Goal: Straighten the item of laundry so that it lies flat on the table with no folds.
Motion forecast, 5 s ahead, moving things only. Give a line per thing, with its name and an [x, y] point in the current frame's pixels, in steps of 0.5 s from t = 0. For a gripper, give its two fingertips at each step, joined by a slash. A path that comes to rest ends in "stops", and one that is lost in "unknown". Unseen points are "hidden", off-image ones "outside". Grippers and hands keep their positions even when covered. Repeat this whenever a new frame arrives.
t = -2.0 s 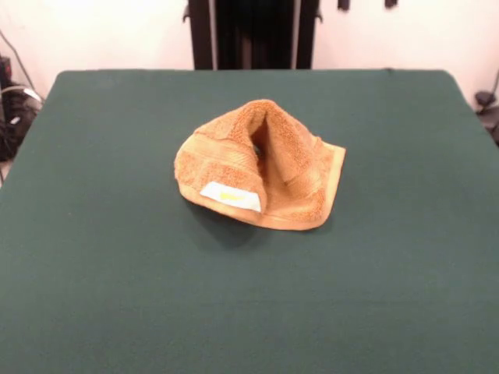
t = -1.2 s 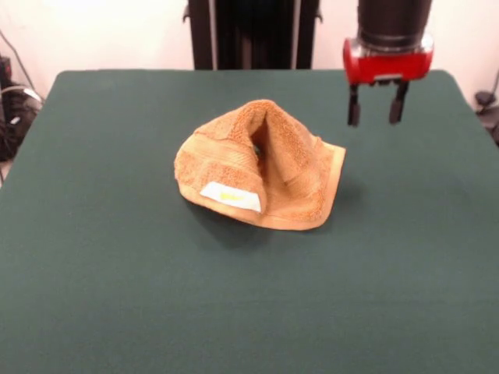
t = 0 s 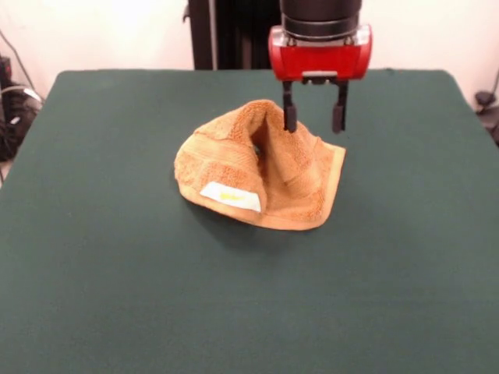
orange towel: [260, 168] [260, 168] [260, 168] [260, 168] [246, 178] [246, 181] stops
gripper: [336, 129]/[300, 129] [378, 143]/[342, 144] [400, 164]/[368, 165] [358, 179]/[327, 179] [343, 189]/[313, 189] [344, 203]/[314, 202] [346, 203]/[316, 202] [343, 203]/[314, 202] stops

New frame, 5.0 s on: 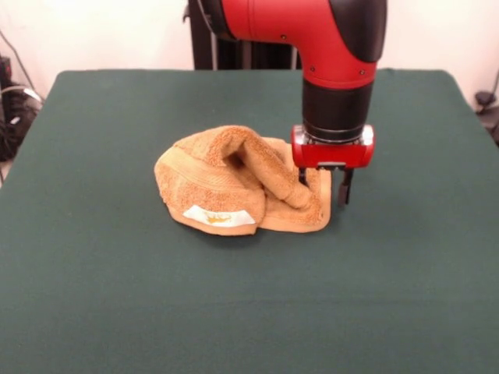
orange towel: [245, 182] [245, 182] [245, 182] [245, 182] [248, 183] [274, 186] [302, 185] [295, 181] [297, 181] [300, 178] [302, 175]
gripper: [342, 205]/[313, 204] [336, 204]/[316, 204] [326, 204]/[326, 204] [326, 204]/[326, 204] [328, 204]/[328, 204] [379, 200]/[379, 200] [409, 179]/[409, 179] [396, 169]/[396, 169] [401, 162]/[401, 162] [405, 144]/[405, 144] [398, 121]/[398, 121]

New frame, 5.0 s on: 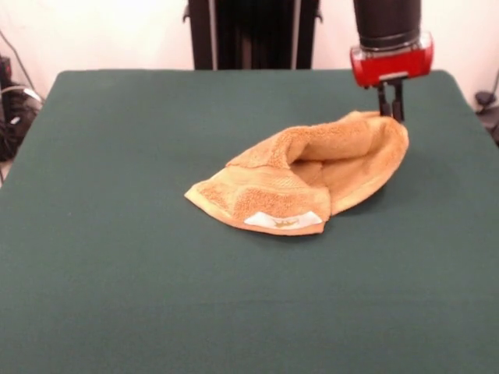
orange towel: [302, 175] [300, 165] [301, 151] [289, 137] [272, 120] [265, 108] [266, 105] [267, 107] [269, 111] stops
gripper: [399, 123]/[399, 123] [378, 103]/[378, 103] [358, 77]/[358, 77] [324, 58]/[324, 58] [275, 44]/[275, 44] [268, 34]/[268, 34] [275, 35]/[275, 35] [283, 35]/[283, 35] [297, 29]/[279, 42] [299, 24]/[281, 38] [296, 62]/[277, 76]

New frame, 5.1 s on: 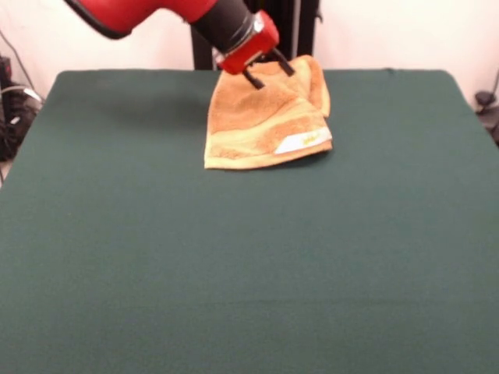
orange towel: [268, 114] [266, 116] [266, 117] [266, 117] [266, 117] [270, 120] [298, 137] [334, 155] [344, 161] stops
gripper: [294, 72]/[275, 86] [288, 84]/[269, 98] [289, 92]/[270, 105] [289, 91]/[270, 105] [287, 89]/[269, 105] [289, 89]/[271, 105] [323, 100]/[303, 116] [367, 119]/[344, 134] [371, 129]/[348, 143] stops

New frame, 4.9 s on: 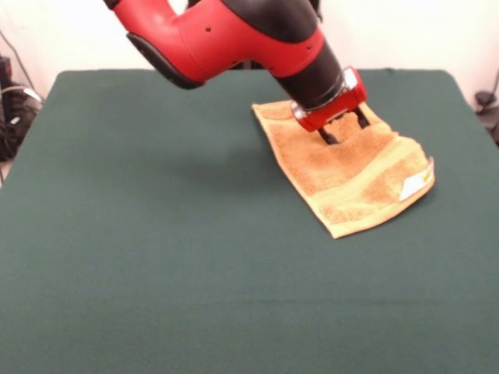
orange towel: [344, 161] [344, 161] [344, 161] [344, 161] [344, 161] [341, 162] [338, 163] [340, 168] [343, 172] [340, 173] [322, 177]
gripper: [372, 133]/[348, 146] [371, 133]/[347, 146] [368, 132]/[345, 146] [365, 131]/[345, 146] [363, 128]/[344, 144] [359, 126]/[340, 144] [356, 127]/[334, 144] [364, 149]/[337, 158] [366, 166]/[338, 169] [361, 169]/[334, 171] [338, 178]/[310, 180]

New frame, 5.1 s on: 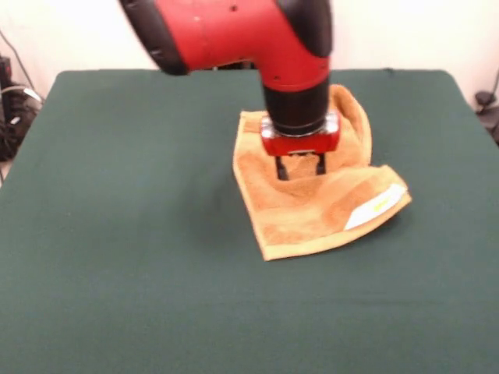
orange towel: [313, 179] [284, 185] [278, 186] [270, 188] [263, 189] [260, 189] [256, 189] [251, 188] [248, 188] stops
gripper: [319, 183]/[291, 185] [285, 189]/[257, 191] [282, 188]/[254, 192] [272, 189]/[244, 194] [263, 183]/[237, 193] [255, 178]/[231, 192] [249, 176]/[228, 192] [239, 175]/[221, 194] [235, 172]/[220, 193] [232, 170]/[219, 192] [227, 168]/[218, 191]

